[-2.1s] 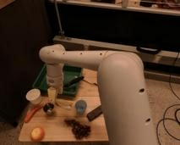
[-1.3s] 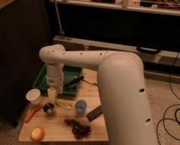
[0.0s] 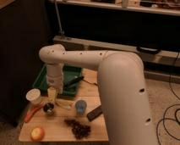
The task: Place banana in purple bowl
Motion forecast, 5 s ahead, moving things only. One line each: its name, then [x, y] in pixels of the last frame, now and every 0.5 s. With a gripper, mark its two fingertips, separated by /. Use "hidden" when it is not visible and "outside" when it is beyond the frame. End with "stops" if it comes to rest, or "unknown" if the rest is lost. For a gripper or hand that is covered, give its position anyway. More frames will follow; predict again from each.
peeled banana: [63, 104] [63, 104] [63, 104] [63, 104] [63, 104] [63, 104] [63, 104] [63, 104] [62, 105] [62, 108] [64, 99]
robot's right gripper: [52, 103]/[59, 92] [53, 105]/[60, 91] [53, 106]/[60, 92] [54, 109]/[59, 94] [56, 111]/[60, 96] [57, 111]/[61, 98] [57, 110]/[60, 97] [59, 110]/[62, 98] [59, 110]/[61, 101] [61, 106]/[61, 105] [64, 96]/[64, 95]

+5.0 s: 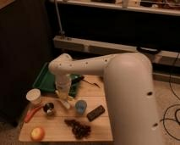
peeled banana: [64, 99] [69, 89] [76, 83] [94, 87] [116, 95] [129, 93] [137, 84] [126, 70] [118, 67] [118, 68] [115, 66]
robot's right gripper: [64, 96]/[64, 95] [64, 84]/[65, 83] [74, 79]/[75, 78] [94, 84]/[95, 83] [115, 92]/[116, 91] [136, 96]/[137, 96] [138, 83]/[139, 82] [125, 67]/[126, 67] [119, 67]/[120, 67] [118, 68]/[119, 67] [116, 65]/[117, 65]

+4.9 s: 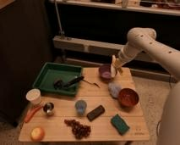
peeled banana: [116, 66] [114, 65] [113, 66] [113, 68] [111, 69] [111, 65] [111, 63] [109, 64] [109, 66] stops
robot's right gripper: [117, 65]/[117, 65] [115, 64]/[116, 64] [115, 65]/[116, 65] [114, 68]/[115, 68] [113, 69]/[113, 69] [112, 66]/[113, 65] [112, 62]/[112, 62] [110, 64]/[111, 64] [110, 66]/[111, 65] [110, 66]/[110, 66] [108, 67]/[110, 66]

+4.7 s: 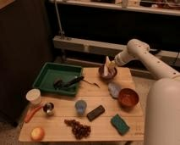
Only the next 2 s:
peeled banana: [108, 66] [108, 66] [108, 66] [110, 71] [109, 73]
robot's right gripper: [110, 66]/[110, 66] [107, 67]/[111, 64] [103, 67]/[114, 62] stops

